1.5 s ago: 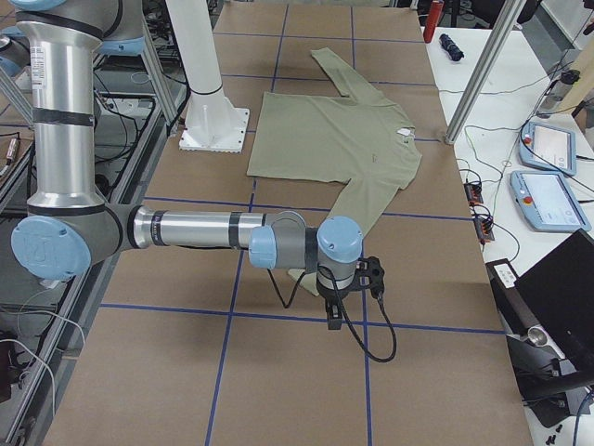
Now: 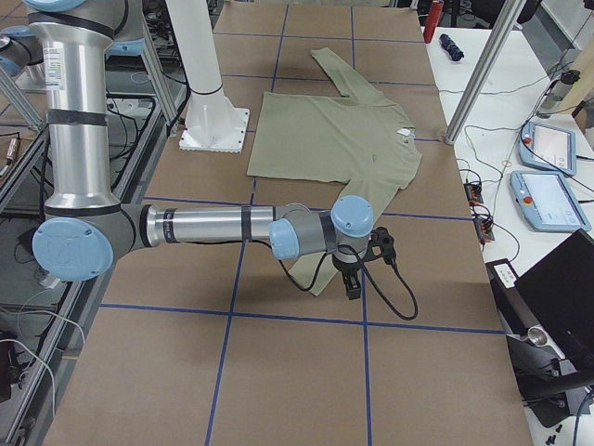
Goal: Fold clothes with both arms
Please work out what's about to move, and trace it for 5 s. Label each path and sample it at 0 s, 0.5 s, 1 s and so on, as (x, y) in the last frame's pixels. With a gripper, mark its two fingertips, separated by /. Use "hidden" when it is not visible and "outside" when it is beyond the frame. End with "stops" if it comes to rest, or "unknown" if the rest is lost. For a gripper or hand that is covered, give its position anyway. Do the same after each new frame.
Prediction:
robot's right gripper: (341, 262)/(350, 292) (331, 254)/(340, 281) (318, 259)/(326, 285) (309, 258)/(314, 284) (308, 267)/(312, 292) (307, 271)/(310, 296) (306, 270)/(309, 294) (305, 272)/(308, 293) (304, 273)/(307, 294) (304, 279)/(306, 290) (306, 279)/(306, 280)

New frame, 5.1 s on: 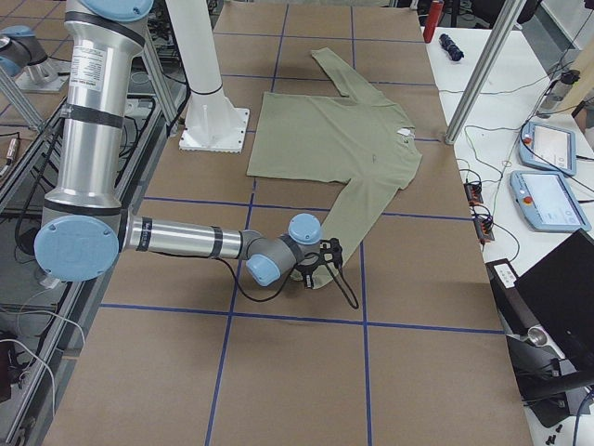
olive green long-sleeve shirt: (338, 149) (338, 147) (338, 145) (336, 141) (334, 137) stops
robot's left gripper: outside/(345, 1) outside/(345, 0) outside/(345, 0) outside outside outside outside outside outside (348, 0)/(347, 7) (337, 16)/(338, 23)
robot's right gripper: (307, 277)/(307, 278) (317, 250)/(318, 251) (354, 195)/(354, 196) (371, 132)/(371, 133) (361, 95)/(361, 96) (343, 87)/(344, 88) (341, 89)/(341, 90) (341, 85)/(341, 86) (337, 68)/(341, 84) (338, 74)/(338, 92) (340, 93)/(340, 108)

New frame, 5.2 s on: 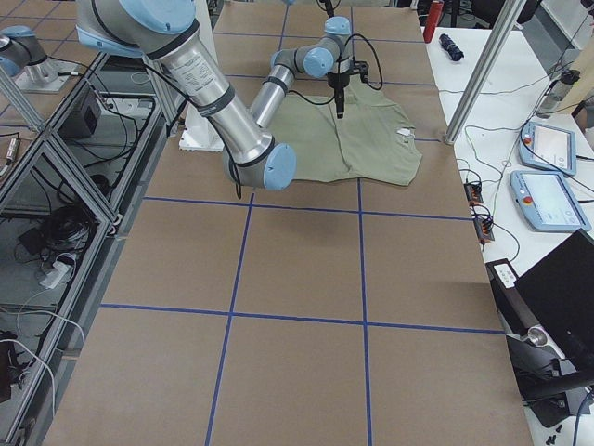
robot's left gripper: (330, 21)/(333, 28) (319, 36)/(324, 42) (316, 40)/(321, 48) (316, 43)/(322, 51) (316, 47)/(322, 55) (316, 47)/(321, 55) (316, 46)/(321, 55) (316, 46)/(321, 55) (316, 47)/(321, 55) (317, 50)/(320, 55) (318, 52)/(320, 55)
robot's right gripper: (338, 105)/(340, 120) (334, 134)/(338, 151) (332, 143)/(336, 161) stops

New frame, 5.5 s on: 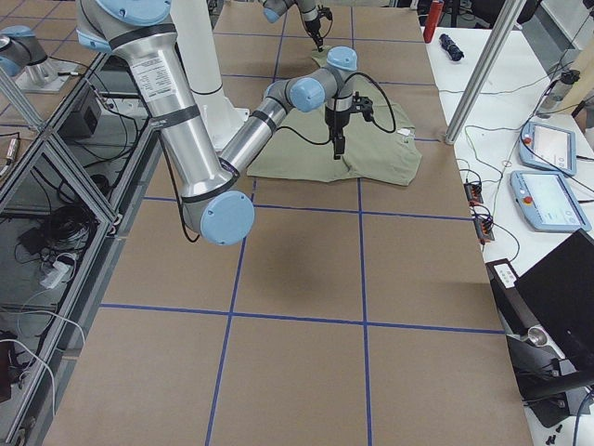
robot's left gripper: (320, 52)/(320, 53) (327, 59)/(327, 59) (349, 74)/(349, 74) (364, 79)/(365, 79) (356, 105)/(356, 105) (343, 132)/(343, 132) (338, 143)/(338, 143) (337, 147)/(337, 147) (334, 138)/(340, 143) (331, 109)/(334, 115) (320, 82)/(320, 89)
robot's right gripper: (332, 141)/(336, 159) (328, 145)/(333, 164) (319, 158)/(322, 177) (316, 164)/(318, 183) (316, 165)/(318, 184) (316, 166)/(318, 185) (316, 167)/(317, 186) (316, 168)/(317, 188) (317, 166)/(319, 186) (314, 160)/(314, 180) (289, 156)/(286, 173)

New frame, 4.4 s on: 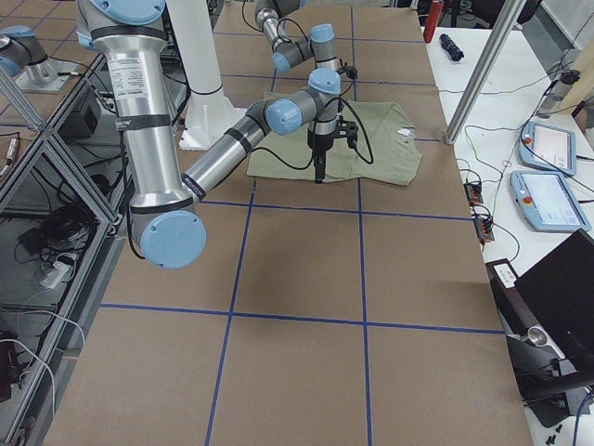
robot's left gripper: (333, 116)/(338, 122) (322, 86)/(322, 93) (317, 75)/(316, 81) (316, 75)/(315, 81) (315, 76)/(315, 82) (315, 76)/(315, 82) (315, 76)/(315, 82) (315, 77)/(314, 83) (314, 78)/(313, 85) (299, 86)/(300, 94) (270, 86)/(272, 96)
robot's right gripper: (317, 163)/(318, 182) (296, 155)/(294, 173) (270, 159)/(266, 177) (259, 160)/(255, 178) (257, 164)/(254, 180) (258, 163)/(255, 180) (258, 166)/(254, 181) (257, 172)/(254, 179) (255, 171)/(255, 171) (257, 164)/(256, 164) (259, 162)/(259, 162)

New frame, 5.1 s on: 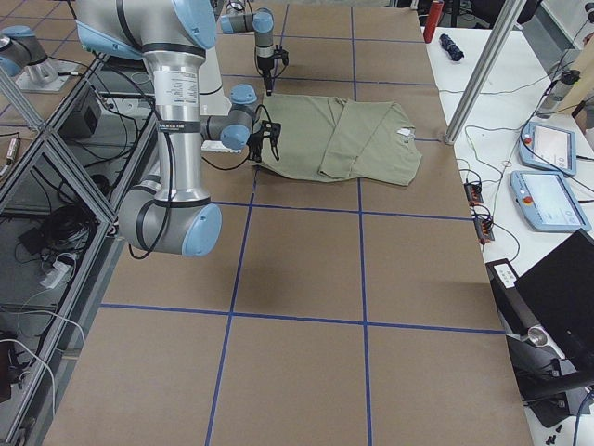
olive green long-sleeve shirt: (334, 138) (334, 138) (334, 138) (334, 138) (334, 138) (334, 138) (334, 138) (334, 137) (324, 135) (313, 134) (318, 136)
robot's left gripper: (266, 87)/(269, 96) (257, 89)/(260, 99) (266, 87)/(268, 97) (267, 91)/(269, 100) (267, 93)/(269, 101) (267, 96)/(268, 100) (268, 97)/(268, 99) (267, 92)/(267, 92) (259, 83)/(259, 83) (240, 75)/(240, 76) (237, 69)/(237, 70)
robot's right gripper: (259, 161)/(259, 162) (259, 159)/(259, 159) (259, 158)/(259, 159) (259, 158)/(259, 159) (260, 158)/(260, 159) (260, 158)/(260, 159) (260, 158)/(260, 159) (260, 158)/(260, 158) (245, 150)/(245, 150) (223, 140)/(223, 140) (229, 139)/(229, 139)

